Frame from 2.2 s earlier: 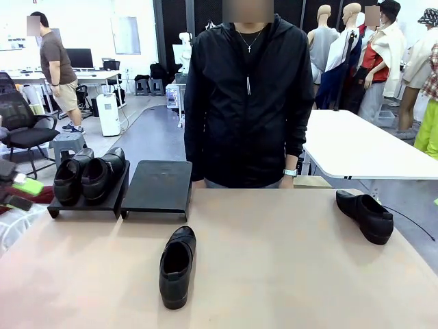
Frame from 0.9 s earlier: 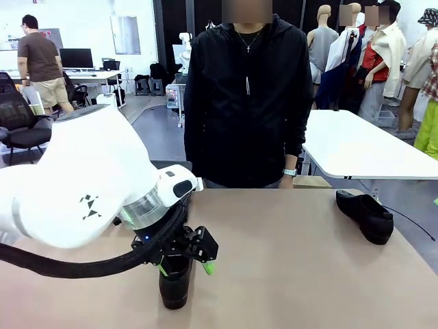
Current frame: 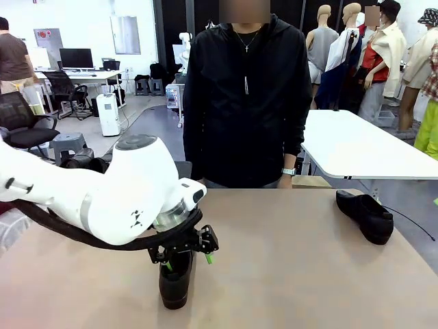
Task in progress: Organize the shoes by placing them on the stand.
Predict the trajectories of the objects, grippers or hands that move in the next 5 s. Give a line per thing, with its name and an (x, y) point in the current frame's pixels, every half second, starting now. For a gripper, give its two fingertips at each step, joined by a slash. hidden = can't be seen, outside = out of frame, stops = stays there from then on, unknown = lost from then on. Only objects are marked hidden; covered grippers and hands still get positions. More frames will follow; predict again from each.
black leather shoe: (177, 267) (177, 267) (176, 269) (175, 272) (151, 262) (120, 249) (117, 228) (133, 169) (138, 173) (143, 177) (144, 179)
robot's left gripper: (210, 260)/(175, 266) (206, 267)/(178, 271) (199, 270)/(187, 272) (192, 273)/(191, 273) (172, 269)/(170, 269) (135, 250)/(134, 250) (134, 240)/(132, 240) (139, 171)/(138, 171) (143, 170)/(142, 170) (151, 178)/(150, 178) (158, 175)/(144, 174)

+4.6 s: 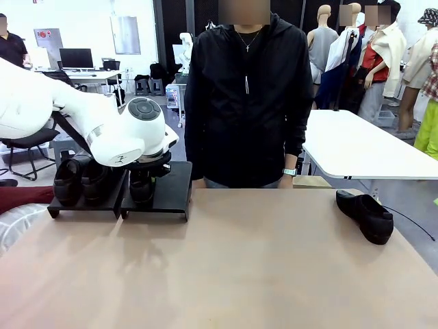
robot's left gripper: (153, 179)/(150, 179) (160, 172)/(144, 170) (175, 187)/(142, 183) (131, 202)/(110, 202) (45, 164)/(29, 189) (39, 161)/(26, 188) stops
robot's right gripper: outside outside outside outside outside outside outside outside outside/(402, 191) (421, 191)/(379, 188) (405, 192)/(366, 189)

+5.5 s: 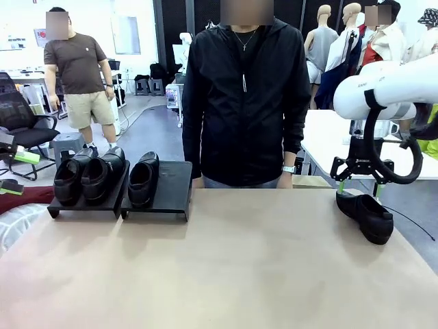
black leather shoe: (366, 216) (366, 216) (366, 216) (366, 216) (364, 216) (364, 215) (368, 203) (374, 199) (354, 219) (283, 232) (223, 250)
robot's right gripper: (375, 197)/(341, 194) (380, 209)/(348, 204) (374, 216)/(344, 209) (369, 220)/(341, 214) (361, 220)/(348, 217) (358, 220)/(356, 220) (360, 199)/(359, 198) (368, 207)/(367, 207) (367, 212)/(365, 212) (264, 233)/(262, 233) (207, 257)/(206, 256)

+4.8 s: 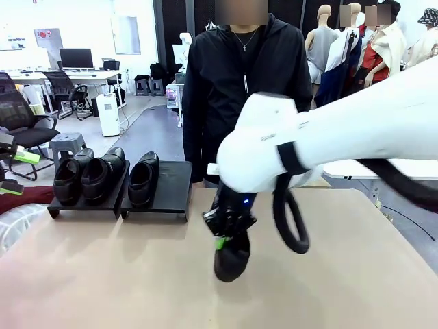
black leather shoe: (231, 245) (210, 258) (206, 264) stops
robot's left gripper: (37, 161)/(23, 187) (37, 161)/(23, 187) (37, 161)/(23, 187) (37, 161)/(23, 187) (37, 161)/(23, 188) (37, 161)/(23, 187) (37, 161)/(23, 187) (37, 161)/(23, 188) (37, 161)/(23, 188) (38, 160)/(24, 187) (156, 207)/(121, 227)
robot's right gripper: (221, 246)/(220, 246) (198, 264)/(197, 264) (200, 261)/(189, 260) (227, 231)/(199, 227) (375, 219)/(349, 215) outside/(425, 189) stops

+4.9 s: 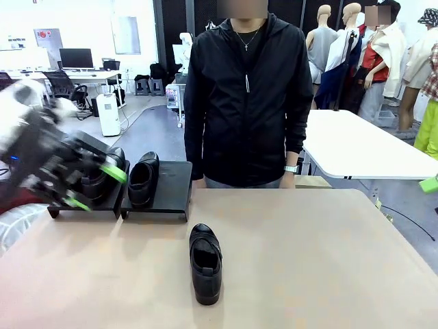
black leather shoe: (206, 264) (206, 264) (206, 264) (206, 264) (206, 264) (206, 264) (212, 247) (198, 194) (162, 154) (162, 156) (167, 156)
robot's left gripper: (124, 181)/(95, 205) (209, 263)/(171, 267) (198, 249)/(162, 254) (204, 255)/(170, 261) (201, 265)/(177, 268) (195, 263)/(188, 264) (199, 255)/(198, 255) (190, 194)/(188, 194) (145, 162)/(143, 162) (146, 164)/(145, 165) (155, 155)/(154, 155)

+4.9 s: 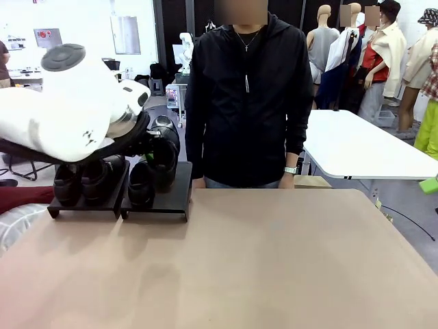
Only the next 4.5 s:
black leather shoe: (164, 153) (172, 170) (172, 178) (173, 174) (170, 178) stops
robot's left gripper: (151, 156)/(150, 157) (164, 174)/(163, 175) (162, 180)/(161, 180) (164, 174)/(163, 174) (165, 173)/(159, 175) (175, 163)/(157, 166) (192, 172)/(165, 177) (197, 173)/(170, 183) (57, 156)/(44, 166) (57, 156)/(43, 167)

